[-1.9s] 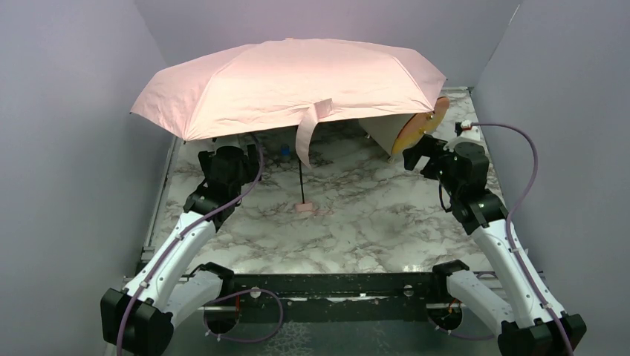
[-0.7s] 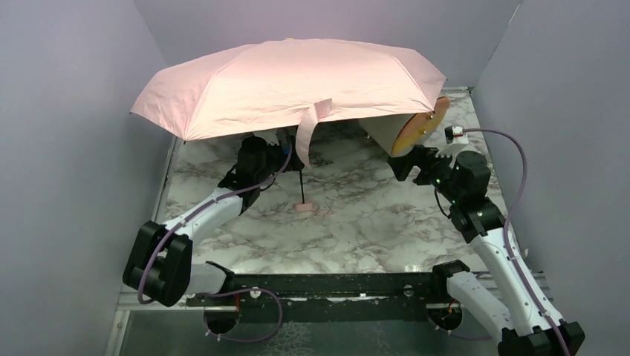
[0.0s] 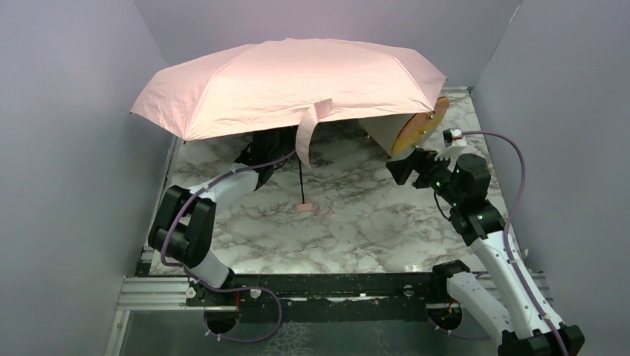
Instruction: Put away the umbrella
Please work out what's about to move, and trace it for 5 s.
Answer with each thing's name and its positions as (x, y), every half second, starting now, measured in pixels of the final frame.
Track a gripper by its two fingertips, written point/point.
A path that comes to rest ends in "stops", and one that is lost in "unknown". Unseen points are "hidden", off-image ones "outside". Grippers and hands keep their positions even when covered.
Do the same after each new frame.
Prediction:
pink umbrella with black lining: (290, 94) (294, 93) (305, 65) (318, 51) (336, 55) (357, 74) (374, 88) (378, 91) (373, 75) (372, 65) (358, 67)
robot's left gripper: (302, 134)/(310, 134) (306, 134)/(307, 134) (310, 116)/(311, 116) (322, 107)/(322, 107) (338, 112)/(339, 113) (359, 118)/(359, 118) (367, 124)/(368, 125) (370, 126)/(371, 127) (365, 122)/(365, 122) (363, 121)/(364, 121) (350, 114)/(363, 122)
robot's right gripper: (389, 162)/(411, 162) (389, 157)/(410, 158) (388, 140)/(409, 140) (386, 132)/(404, 130) (374, 107)/(386, 106) (376, 84)/(385, 79) (374, 73)/(380, 67) (361, 64)/(368, 62) (346, 61)/(361, 63) (351, 58)/(357, 59) (335, 62)/(337, 61)

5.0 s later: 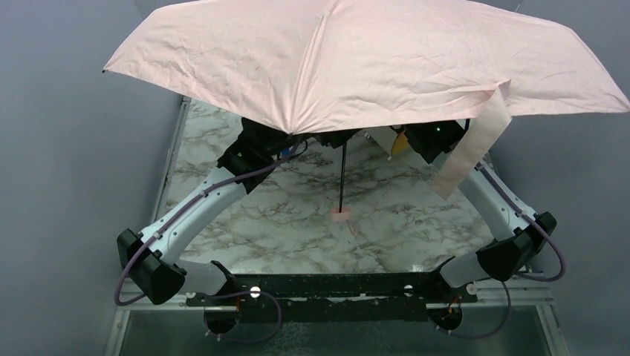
pink umbrella with black lining: (358, 67) (352, 67) (352, 72) (355, 87) (355, 92) (355, 87) (357, 80) (359, 75) (360, 71) stops
robot's right gripper: (335, 61)/(337, 61) (331, 55)/(332, 55) (328, 63)/(327, 63) (328, 63)/(328, 63) (328, 64)/(328, 63) (328, 66)/(328, 65) (338, 60)/(343, 56) (344, 50)/(348, 50) (352, 45)/(357, 49) (352, 30)/(358, 34) (349, 25)/(354, 30)

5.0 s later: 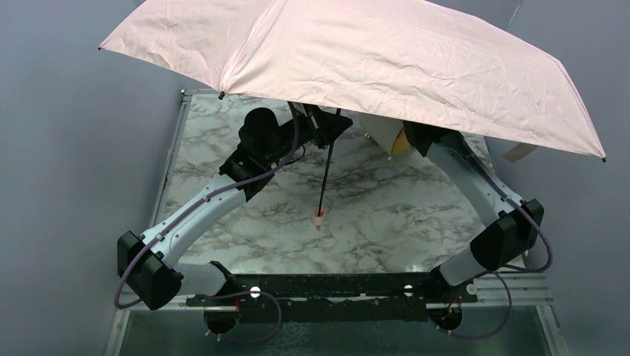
pink umbrella with black lining: (358, 69) (358, 69) (357, 66) (357, 62) (363, 68) (366, 66) (363, 63) (354, 72) (355, 72) (374, 51) (346, 71)
robot's left gripper: (351, 119)/(351, 119) (351, 119)/(351, 119) (351, 119)/(351, 119) (349, 117)/(350, 117) (352, 124)/(352, 125) (353, 115)/(354, 116) (329, 118)/(337, 123) (324, 141)/(336, 150) (339, 157)/(339, 157) (346, 137)/(346, 137) (330, 92)/(330, 92)
robot's right gripper: (350, 25)/(354, 30) (349, 22)/(353, 26) (348, 20)/(350, 23) (345, 29)/(346, 29) (346, 62)/(347, 63) (351, 55)/(353, 56) (343, 40)/(345, 41) (342, 40)/(344, 41) (342, 41)/(343, 42) (357, 35)/(360, 36) (322, 84)/(324, 84)

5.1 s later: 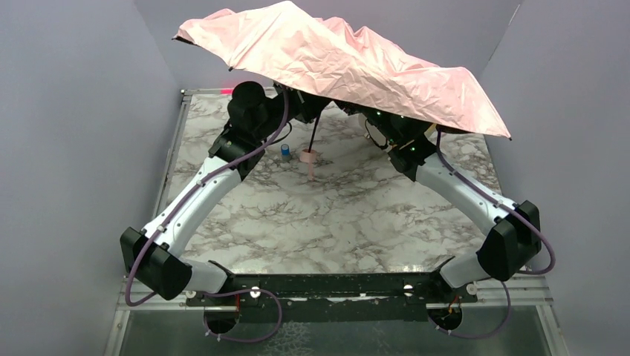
pink umbrella with black lining: (341, 75) (306, 71) (278, 97) (282, 122) (285, 146) (288, 163) (289, 166) (292, 171) (294, 176) stops
robot's left gripper: (330, 92)/(330, 92) (300, 86)/(300, 86) (278, 143)/(278, 143) (287, 188)/(287, 188) (294, 199)/(294, 199) (292, 201)/(292, 201) (285, 205)/(295, 204) (278, 200)/(297, 199) (276, 197)/(286, 197) (269, 179)/(277, 179) (272, 213)/(281, 212)
robot's right gripper: (322, 84)/(324, 84) (285, 75)/(286, 75) (265, 133)/(267, 134) (278, 178)/(281, 179) (287, 190)/(290, 191) (306, 200)/(318, 205) (314, 195)/(328, 197) (317, 179)/(331, 177) (311, 167)/(324, 165) (312, 153)/(327, 146) (314, 129)/(330, 123)

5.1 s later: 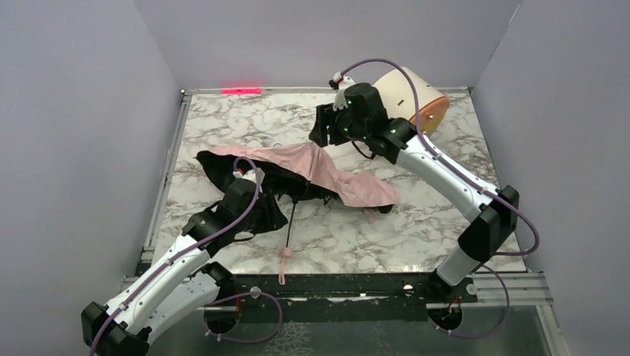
pink umbrella with black lining: (295, 179) (295, 179) (295, 178) (295, 178) (296, 180) (299, 182) (308, 184) (309, 184) (309, 190) (307, 204) (308, 203)
robot's left gripper: (275, 222)/(287, 220) (274, 236)/(295, 231) (277, 254)/(297, 252) (281, 245)/(297, 245) (286, 249)/(293, 250) (281, 249)/(288, 250) (289, 246)/(296, 248) (290, 247)/(296, 249) (284, 245)/(291, 247) (290, 226)/(296, 229) (296, 213)/(301, 217)
robot's right gripper: (309, 137)/(325, 132) (305, 165)/(314, 163) (304, 175)/(311, 173) (303, 173)/(310, 172) (302, 174)/(313, 172) (316, 134)/(331, 132) (324, 135)/(327, 135) (331, 158)/(333, 157) (326, 179)/(327, 179) (316, 203)/(317, 201) (329, 189)/(337, 185)

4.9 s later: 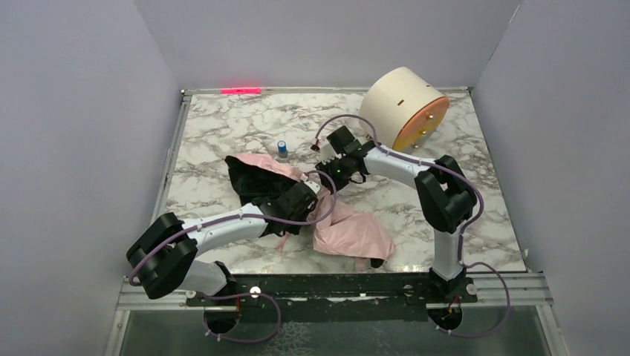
pink umbrella with black lining: (308, 208) (306, 190) (307, 189) (311, 192) (311, 193) (312, 196) (312, 203) (311, 210) (314, 209) stops
robot's left gripper: (293, 220)/(298, 223) (291, 198)/(297, 201) (291, 199)/(297, 201) (289, 189)/(310, 200) (255, 113)/(271, 115) (252, 145)/(259, 147) (284, 182)/(289, 184) (316, 202)/(319, 203) (323, 201)/(328, 202) (285, 148)/(305, 152) (266, 183)/(273, 183)
robot's right gripper: (322, 196)/(326, 194) (344, 178)/(360, 174) (364, 190)/(383, 188) (383, 199)/(403, 201) (387, 213)/(403, 215) (382, 225)/(397, 227) (362, 220)/(374, 223) (334, 209)/(344, 213) (334, 210)/(344, 215) (352, 211)/(366, 213) (384, 213)/(393, 215)

